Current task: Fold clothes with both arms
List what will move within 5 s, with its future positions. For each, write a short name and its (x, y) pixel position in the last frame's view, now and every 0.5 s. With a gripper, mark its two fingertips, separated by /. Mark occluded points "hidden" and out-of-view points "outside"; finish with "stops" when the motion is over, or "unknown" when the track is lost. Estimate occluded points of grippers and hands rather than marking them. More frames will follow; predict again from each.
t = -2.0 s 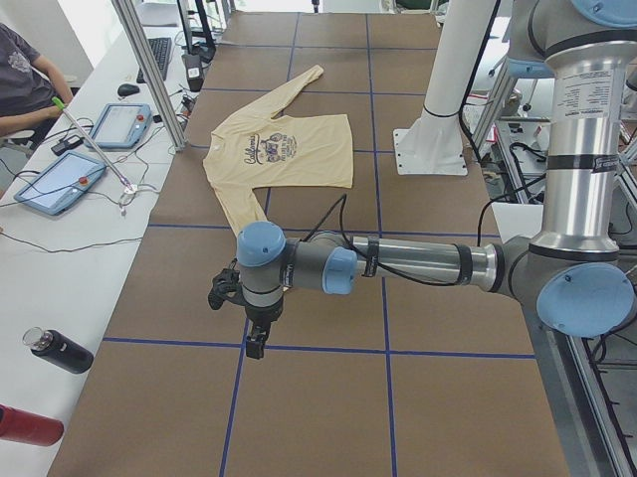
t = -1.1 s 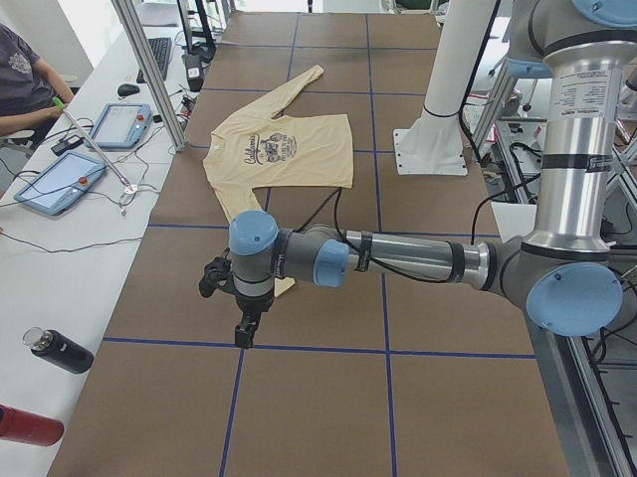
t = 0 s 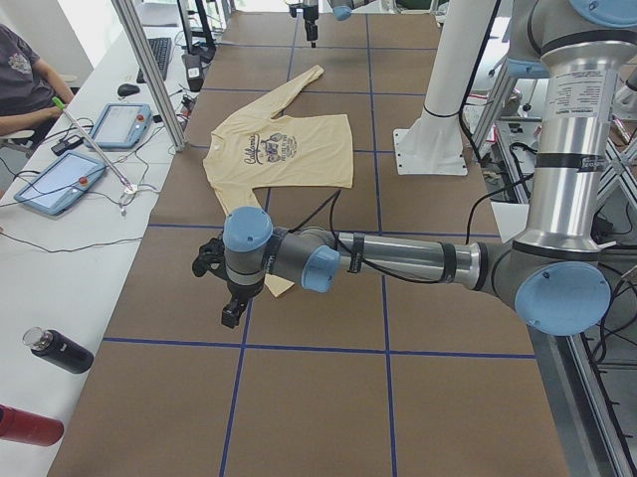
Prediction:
robot's right gripper: (313, 47)/(309, 40) (319, 62)/(314, 55) (320, 66)/(316, 58) (321, 67)/(317, 60) (322, 70)/(319, 64) (321, 70)/(319, 66) (318, 69)/(318, 68) (310, 63)/(310, 63) (290, 58)/(290, 58) (271, 61)/(271, 61) (246, 74)/(246, 74)

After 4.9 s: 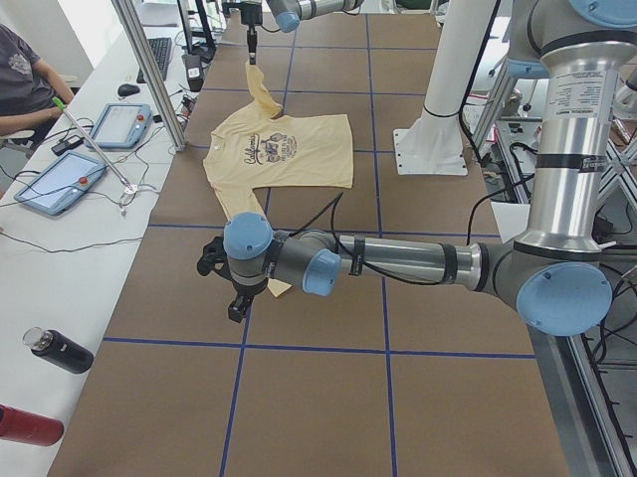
robot's left gripper: (243, 314)/(260, 283) (243, 319)/(260, 288) (240, 322)/(257, 290) (235, 322)/(250, 290) (231, 323)/(247, 291) (230, 316)/(244, 284) (242, 298)/(251, 267) (264, 286)/(267, 258) (282, 286)/(281, 260) (288, 294)/(287, 268) (290, 298)/(290, 275)
robot's right gripper: (253, 66)/(253, 66) (238, 100)/(238, 100) (246, 132)/(246, 132) (250, 150)/(250, 149) (244, 153)/(246, 145) (248, 147)/(252, 138) (267, 127)/(270, 116) (288, 92)/(287, 79) (299, 62)/(296, 49) (304, 51)/(300, 40) (305, 50)/(301, 40)

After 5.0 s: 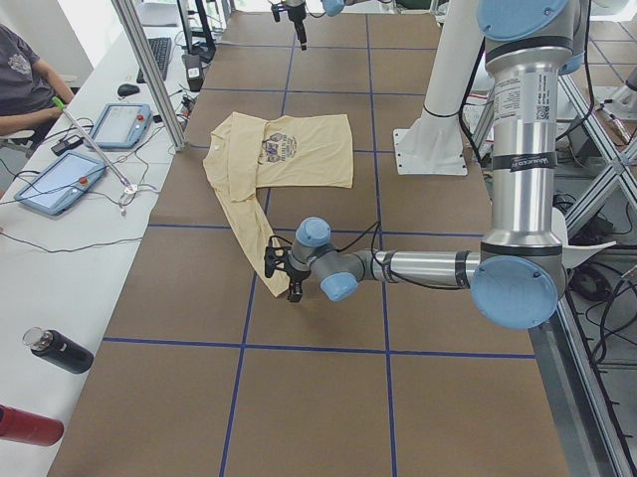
yellow long-sleeve printed shirt: (270, 167) (270, 167) (270, 167) (270, 167) (270, 166) (270, 164) (271, 158) (272, 150) stops
robot's left gripper: (290, 298)/(290, 275) (289, 296)/(289, 275) (289, 294)/(289, 276) (289, 289)/(289, 282) (288, 275)/(288, 275) (280, 227)/(280, 227) (261, 159)/(261, 158) (264, 84)/(263, 84) (266, 92)/(266, 91) (271, 105)/(271, 105) (292, 105)/(292, 104)
robot's right gripper: (305, 50)/(301, 40) (304, 50)/(301, 40) (304, 50)/(301, 40) (304, 50)/(300, 40) (304, 49)/(300, 39) (308, 44)/(305, 33) (313, 41)/(310, 30) stops

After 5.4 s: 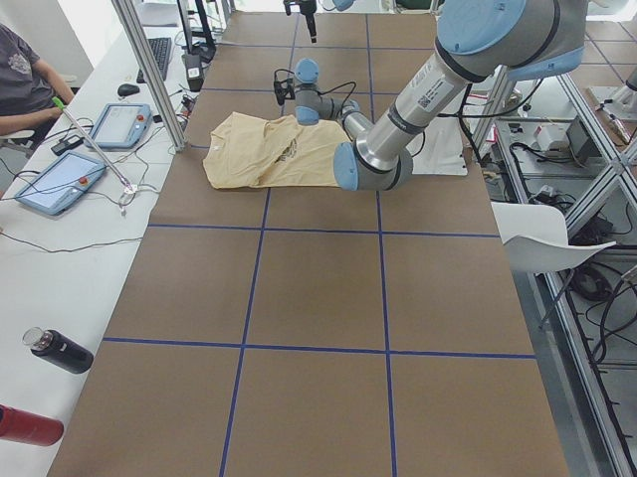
robot's left gripper: (298, 109)/(296, 100) (300, 118)/(296, 96) (306, 132)/(302, 110) (314, 136)/(309, 113) (315, 135)/(310, 112) (315, 134)/(310, 112) (315, 135)/(309, 112) (315, 136)/(309, 113) (315, 136)/(309, 114) (315, 137)/(309, 114) (320, 147)/(314, 125)
robot's right gripper: (314, 42)/(312, 31) (313, 44)/(310, 35) (316, 64)/(313, 56) (330, 93)/(328, 84) (336, 109)/(333, 100) (340, 115)/(337, 105) (344, 119)/(341, 110) (346, 121)/(344, 114) (346, 121)/(345, 116) (345, 117)/(345, 117) (343, 115)/(343, 115)

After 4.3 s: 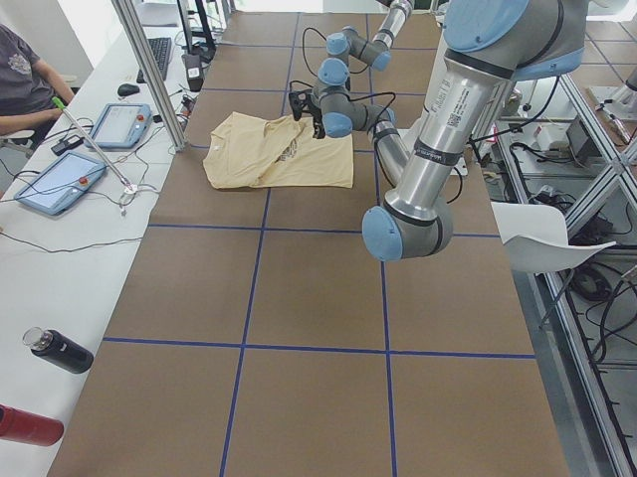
yellow long-sleeve printed shirt: (277, 152) (277, 152) (277, 151) (277, 151) (277, 151) (277, 150) (277, 150) (277, 150) (277, 149) (283, 148) (297, 145)
robot's left gripper: (315, 136)/(309, 114) (315, 139)/(309, 116) (334, 165)/(327, 146) (348, 186)/(342, 169) (348, 192)/(343, 178) (348, 191)/(344, 182) (350, 190)/(347, 181) (351, 189)/(349, 182) (350, 184)/(350, 184) (352, 173)/(351, 173) (367, 169)/(367, 168)
robot's right gripper: (345, 118)/(345, 118) (344, 116)/(344, 116) (341, 113)/(341, 112) (339, 110)/(339, 110) (337, 108)/(337, 107) (337, 107)/(337, 107) (337, 107)/(337, 107) (337, 107)/(337, 107) (337, 107)/(337, 107) (340, 104)/(340, 104) (357, 94)/(357, 94)

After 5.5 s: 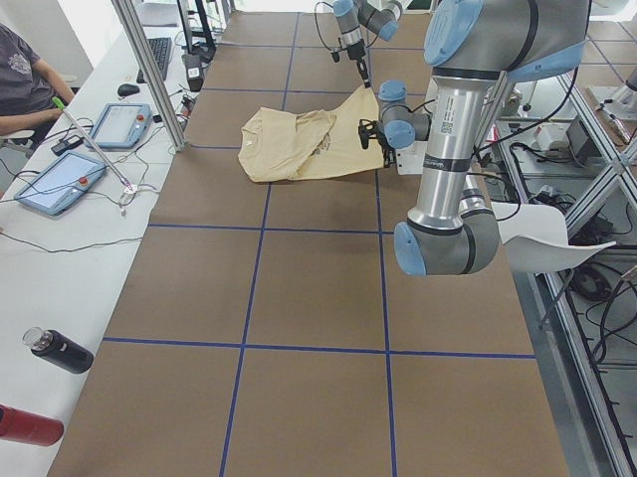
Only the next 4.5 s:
yellow long-sleeve printed shirt: (312, 142) (301, 144) (291, 145) (281, 147) (278, 146) (275, 146) stops
robot's left gripper: (386, 167)/(386, 166) (355, 150)/(355, 150) (306, 141)/(306, 141) (266, 159)/(266, 158) (253, 165)/(253, 165) (238, 170)/(238, 170) (243, 175)/(243, 175) (245, 172)/(245, 172) (245, 172)/(245, 171) (240, 168)/(240, 168)
robot's right gripper: (368, 87)/(368, 87) (337, 86)/(337, 86) (300, 85)/(300, 85) (267, 101)/(267, 101) (257, 109)/(257, 108) (255, 109)/(255, 108) (251, 103)/(252, 103) (247, 98)/(247, 98) (248, 101)/(248, 101) (251, 103)/(251, 103)

